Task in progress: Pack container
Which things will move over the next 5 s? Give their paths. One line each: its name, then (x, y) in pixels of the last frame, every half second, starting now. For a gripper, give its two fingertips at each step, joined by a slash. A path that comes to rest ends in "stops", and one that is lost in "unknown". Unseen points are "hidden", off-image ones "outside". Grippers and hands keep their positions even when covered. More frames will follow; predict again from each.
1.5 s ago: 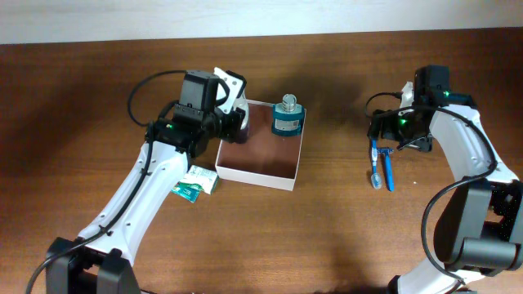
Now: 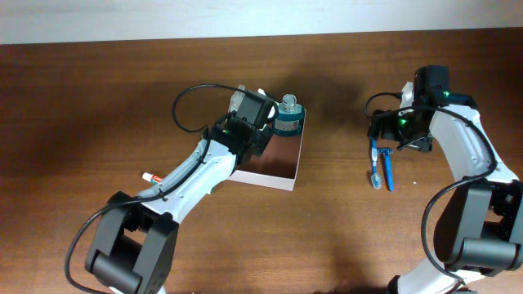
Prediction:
robot's left gripper: (252, 126)/(252, 126) (248, 125)/(248, 125) (245, 131)/(245, 131) (239, 151)/(239, 151) (227, 141)/(227, 141) (201, 138)/(201, 138) (208, 141)/(208, 141) (216, 149)/(216, 149) (223, 157)/(223, 157) (230, 159)/(230, 159) (196, 148)/(196, 148)

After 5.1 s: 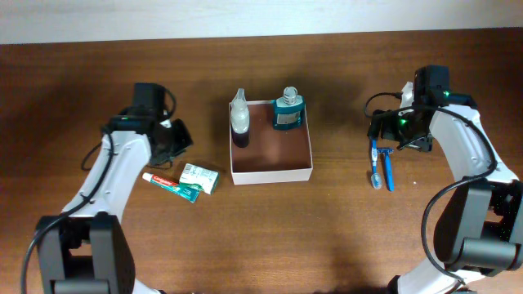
red and teal toothpaste tube: (172, 187) (172, 187) (172, 187) (172, 187) (171, 188) (165, 184) (177, 140) (239, 129) (263, 131) (268, 136) (268, 140)
robot's left gripper: (183, 148)/(183, 148) (163, 171)/(180, 157) (159, 190)/(175, 174) (156, 196)/(173, 176) (160, 191)/(168, 182) (158, 188)/(160, 186) (170, 121)/(174, 120) (241, 114)/(244, 114) (269, 119)/(271, 121) (274, 129)/(276, 131) (268, 124)/(271, 124)

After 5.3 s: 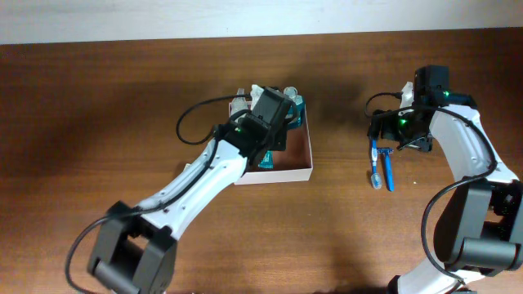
robot's left gripper: (267, 127)/(271, 128) (268, 132)/(271, 132) (267, 136)/(270, 136) (262, 135)/(274, 136) (256, 121)/(270, 121) (200, 142)/(213, 138) (187, 179)/(206, 161) (190, 193)/(216, 166) (190, 196)/(215, 168) (192, 195)/(215, 168) (190, 195)/(210, 170)

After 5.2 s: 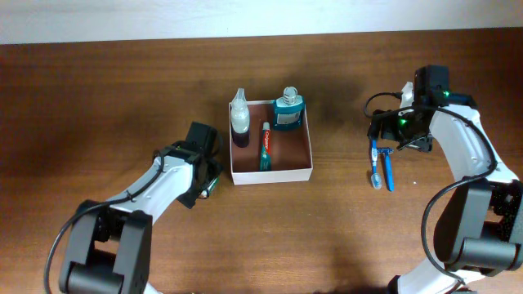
green and white soap packet: (201, 180) (189, 183) (205, 144) (245, 138) (262, 144) (270, 153) (283, 156) stops
robot's left gripper: (190, 197)/(210, 174) (183, 192)/(196, 180) (198, 145)/(214, 136) (252, 137)/(270, 133) (257, 144)/(274, 140) (256, 147)/(275, 143) (259, 144)/(276, 140) (203, 131)/(222, 125) (137, 148)/(174, 128) stops

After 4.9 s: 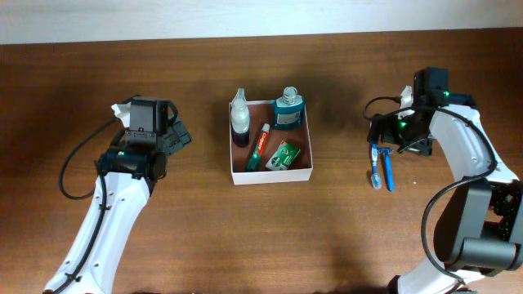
blue disposable razor: (387, 167) (387, 167) (387, 167) (387, 167) (387, 167) (387, 167) (387, 167) (388, 168) (390, 167) (394, 158) (385, 146)
robot's right gripper: (369, 139)/(404, 148) (378, 143)/(404, 149) (382, 149)/(399, 151) (382, 151)/(398, 154) (384, 156)/(392, 158) (385, 156)/(392, 158) (382, 157)/(391, 159) (384, 157)/(389, 158) (386, 157)/(387, 158) (389, 156)/(390, 156) (381, 136)/(381, 136)

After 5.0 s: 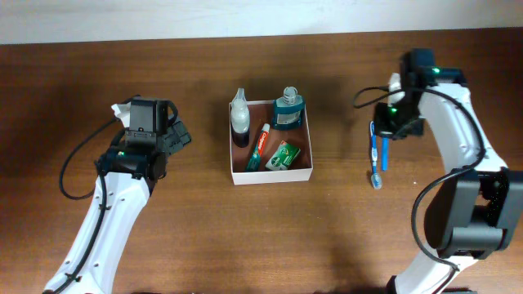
blue disposable razor: (385, 146) (333, 154) (309, 161) (301, 153) (293, 145) (293, 145) (290, 149) (288, 151) (285, 153) (283, 155) (282, 156)
robot's right gripper: (381, 136)/(381, 136) (329, 142)/(329, 142) (300, 150)/(300, 150) (287, 142)/(287, 142) (280, 131)/(280, 131) (280, 133)/(281, 133) (277, 137)/(277, 137) (274, 144)/(274, 144) (273, 144)/(273, 144) (273, 147)/(273, 147) (273, 150)/(273, 150)

